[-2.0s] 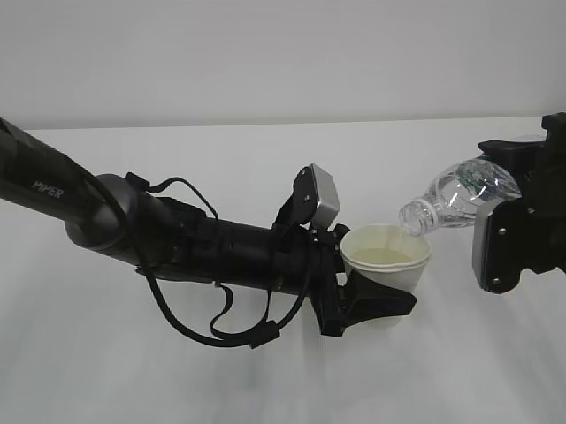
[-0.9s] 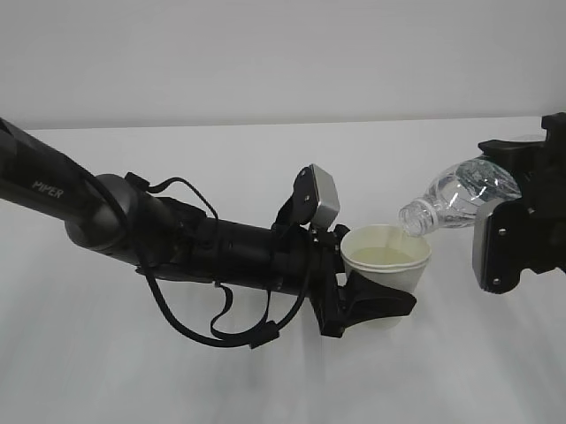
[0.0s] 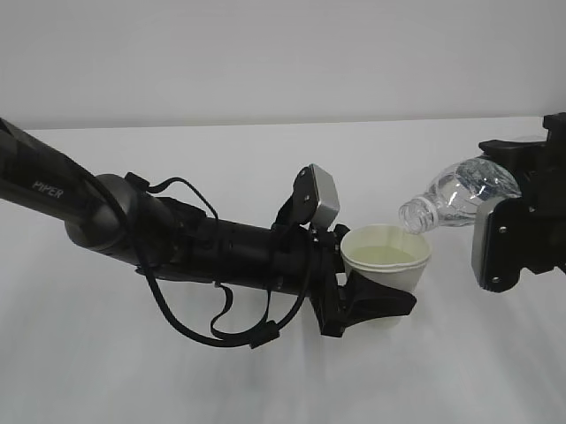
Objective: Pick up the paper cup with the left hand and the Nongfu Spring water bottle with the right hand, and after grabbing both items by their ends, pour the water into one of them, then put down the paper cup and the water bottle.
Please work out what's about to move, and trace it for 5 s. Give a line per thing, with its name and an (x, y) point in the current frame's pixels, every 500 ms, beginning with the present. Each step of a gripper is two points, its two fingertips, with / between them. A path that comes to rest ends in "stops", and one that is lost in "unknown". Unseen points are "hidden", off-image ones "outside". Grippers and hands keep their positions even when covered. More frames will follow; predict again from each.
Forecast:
white paper cup: (386, 272) (385, 264) (383, 252) (380, 241) (378, 237) (376, 234) stops
clear water bottle with green label: (491, 185) (490, 180) (493, 167) (500, 156) (506, 137) (510, 130) (502, 150) (488, 157) (474, 163) (458, 166) (448, 177)
robot's left gripper: (391, 263)/(405, 292) (390, 254)/(405, 281) (387, 242)/(405, 267) (384, 232)/(404, 254) (380, 226)/(401, 246) (379, 224)/(400, 245) stops
robot's right gripper: (486, 183)/(489, 148) (483, 182)/(493, 145) (480, 174)/(499, 138) (477, 165)/(505, 131) (475, 148)/(511, 123) (468, 147)/(505, 131) (465, 177)/(501, 166) (452, 178)/(485, 171) (439, 183)/(470, 178) (427, 182)/(456, 177) (419, 192)/(448, 187)

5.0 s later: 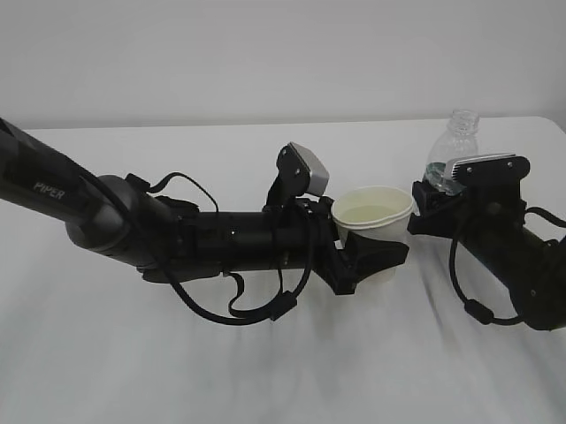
white paper cup: (373, 232) (373, 232) (373, 232) (372, 228) (371, 223) (369, 218) (361, 209) (349, 197) (330, 179) (295, 159) (272, 154)
robot's left gripper: (375, 222)/(396, 244) (375, 222)/(396, 244) (375, 222)/(396, 244) (375, 222)/(396, 244) (374, 219)/(395, 239) (370, 211)/(393, 229) (364, 202)/(387, 219) (346, 184)/(370, 201) (324, 172)/(348, 187) (292, 154)/(315, 166) (271, 155)/(294, 166)
robot's right gripper: (419, 192)/(448, 187) (417, 198)/(447, 193) (413, 198)/(450, 192) (408, 199)/(449, 192) (413, 189)/(456, 181) (424, 186)/(470, 177) (438, 187)/(486, 177) (446, 178)/(497, 168) (446, 162)/(498, 149) (445, 164)/(496, 151) (443, 165)/(493, 152)

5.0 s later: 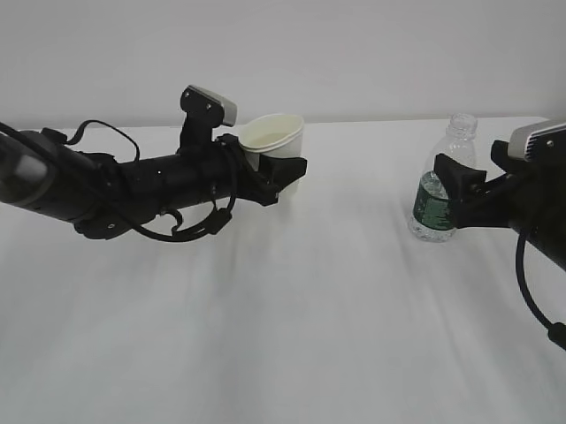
white paper cup: (275, 154) (236, 158) (196, 163) (156, 170) (123, 190) (111, 204) (115, 203) (122, 203) (128, 200) stops
robot's left gripper: (272, 152)/(295, 163) (231, 164)/(254, 174) (186, 167)/(212, 176) (157, 169)/(185, 175) (121, 197)/(153, 201) (106, 207)/(139, 209) (113, 199)/(145, 201) (120, 205)/(151, 206) stops

